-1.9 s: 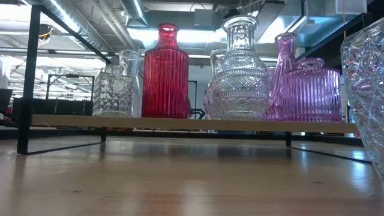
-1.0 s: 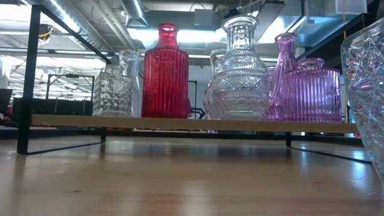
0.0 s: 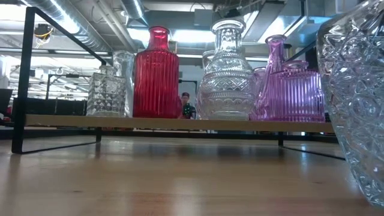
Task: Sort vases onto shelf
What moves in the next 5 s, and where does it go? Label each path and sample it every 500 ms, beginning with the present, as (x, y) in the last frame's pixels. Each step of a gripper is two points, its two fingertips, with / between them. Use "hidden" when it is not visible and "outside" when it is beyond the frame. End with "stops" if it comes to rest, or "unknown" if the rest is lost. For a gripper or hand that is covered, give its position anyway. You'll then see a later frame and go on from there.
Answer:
clear starburst cut-glass vase: (370, 99) (362, 99) (356, 99) (268, 98) (106, 93) (3, 84) (255, 114) (291, 120) (291, 120) (289, 120) (287, 120)
robot's left gripper: outside outside outside outside outside outside outside outside (76, 15)/(76, 15) (162, 80)/(162, 80) (164, 96)/(164, 96)
robot's right gripper: outside outside outside (354, 52)/(372, 68) (157, 13)/(173, 31) (181, 30)/(195, 44) outside outside outside (323, 72)/(335, 80) (355, 91)/(368, 101)

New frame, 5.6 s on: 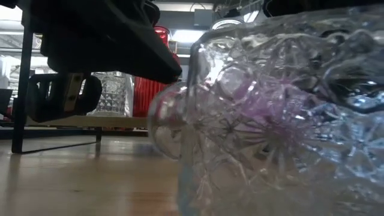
clear starburst cut-glass vase: (285, 120) (277, 118) (269, 115) (233, 96) (156, 51) (128, 7) (62, 21) (99, 12) (102, 32) (97, 54) (101, 63)
robot's left gripper: (172, 75)/(172, 73) (150, 106)/(167, 71) (149, 111)/(176, 52) (168, 90)/(177, 72) (54, 16)/(58, 3) outside outside outside outside (91, 14)/(90, 12) (94, 33)/(93, 32)
robot's right gripper: (316, 69)/(326, 81) (295, 57)/(305, 71) (293, 56)/(304, 70) (304, 60)/(314, 74) (326, 71)/(334, 83) (296, 35)/(301, 43) (282, 21)/(287, 26) outside outside outside outside

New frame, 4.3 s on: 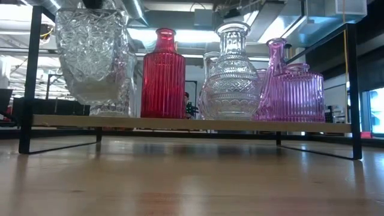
clear starburst cut-glass vase: (91, 49) (106, 60) (94, 67) (89, 71) stops
robot's left gripper: (96, 8)/(94, 7) (104, 22)/(103, 20) (92, 38)/(91, 37) (92, 40)/(89, 39) (92, 38)/(89, 36) (95, 30)/(93, 28) (97, 26)/(95, 24) (94, 26)/(92, 23) (95, 26)/(90, 21) outside outside

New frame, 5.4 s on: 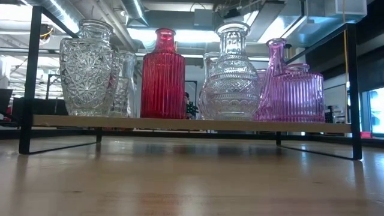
robot's left gripper: outside outside outside (96, 33)/(96, 27) (97, 61)/(97, 56) (96, 66)/(97, 62) (98, 75)/(99, 74) stops
robot's right gripper: outside outside outside (296, 41)/(296, 41) (293, 64)/(293, 64) (293, 83)/(293, 83) (298, 93)/(298, 93) stops

